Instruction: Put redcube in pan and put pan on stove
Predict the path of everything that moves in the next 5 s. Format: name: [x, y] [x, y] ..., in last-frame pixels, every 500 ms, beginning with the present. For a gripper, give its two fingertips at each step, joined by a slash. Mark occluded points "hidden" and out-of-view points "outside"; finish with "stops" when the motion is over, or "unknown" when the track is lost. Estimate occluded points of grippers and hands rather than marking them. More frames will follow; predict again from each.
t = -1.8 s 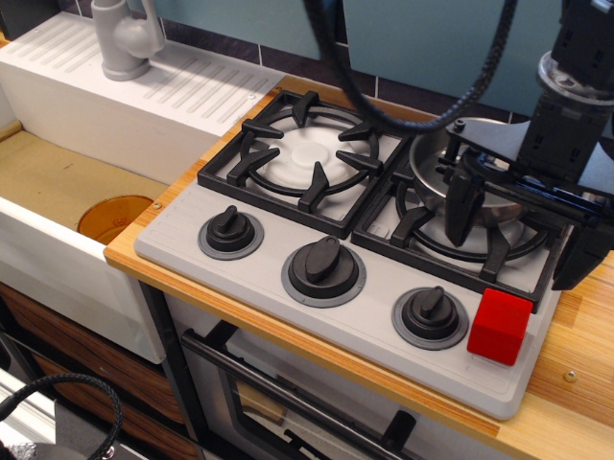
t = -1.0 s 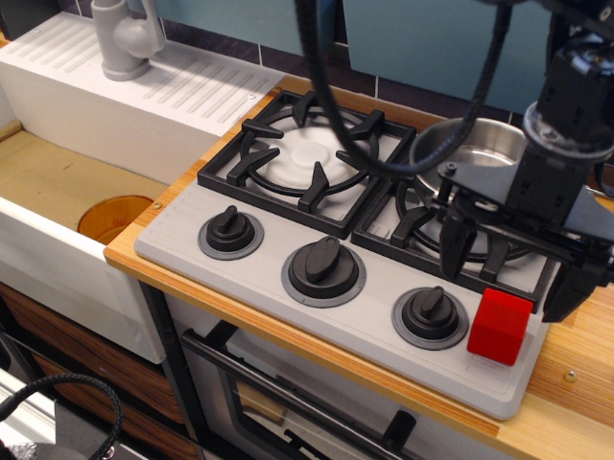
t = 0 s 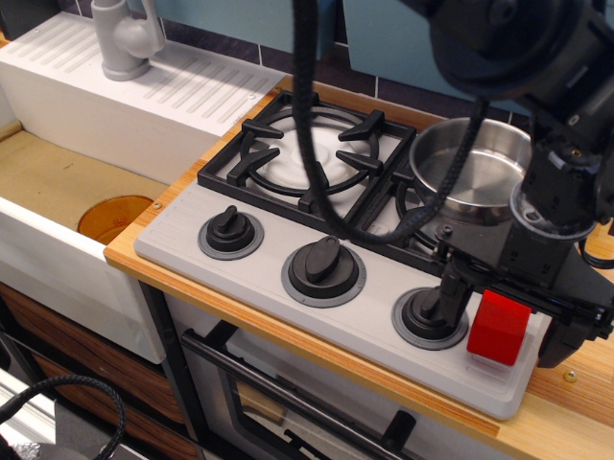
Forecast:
red cube: [500, 327] [505, 333] [513, 305] [525, 226] [535, 158] [524, 132] [507, 149] [479, 182] stops
black robot gripper: [446, 325]/[546, 365] [462, 337]/[538, 371] [474, 313]/[537, 344] [482, 235]/[550, 268] [492, 168]/[558, 199] [486, 144]/[544, 171] [473, 139]/[533, 168] [465, 136]/[538, 174] [452, 124]/[524, 167] [403, 96]/[467, 138] [373, 120]/[433, 157]

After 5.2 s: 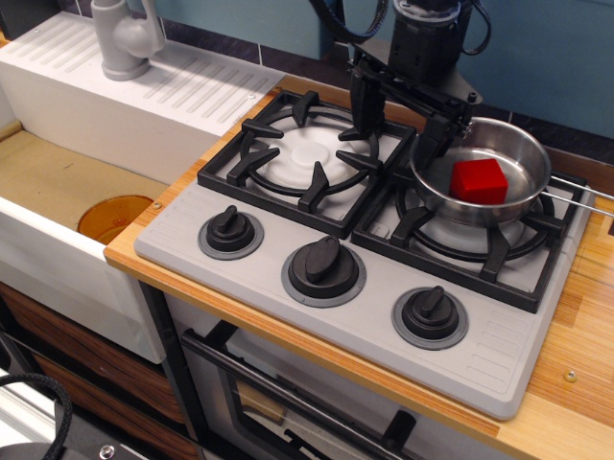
red cube: [479, 182] [479, 182] [480, 184] [474, 197] [465, 209] [443, 187] [378, 137] [334, 98] [298, 95] [285, 108] [298, 133]
steel pan with wire handle: [480, 172] [480, 172] [481, 173] [483, 189] [477, 203] [454, 185] [390, 135] [349, 95] [312, 89] [294, 101] [289, 119]
black robot gripper: [363, 134]/[421, 169] [381, 155]/[438, 187] [398, 172]/[434, 190] [405, 172]/[426, 183] [399, 180]/[415, 188] [380, 149]/[396, 157] [321, 102]/[337, 110] [284, 67]/[299, 75] [254, 66]/[269, 74] [238, 82]/[257, 93] [226, 107]/[262, 129]

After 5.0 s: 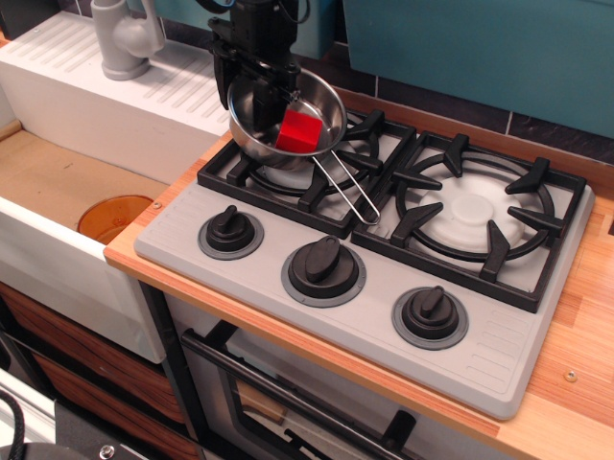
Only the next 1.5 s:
red cube: [298, 133] [311, 130] stops
black robot gripper: [226, 107]/[262, 129] [225, 85]/[272, 115] [237, 56]/[287, 88] [258, 56]/[312, 86]

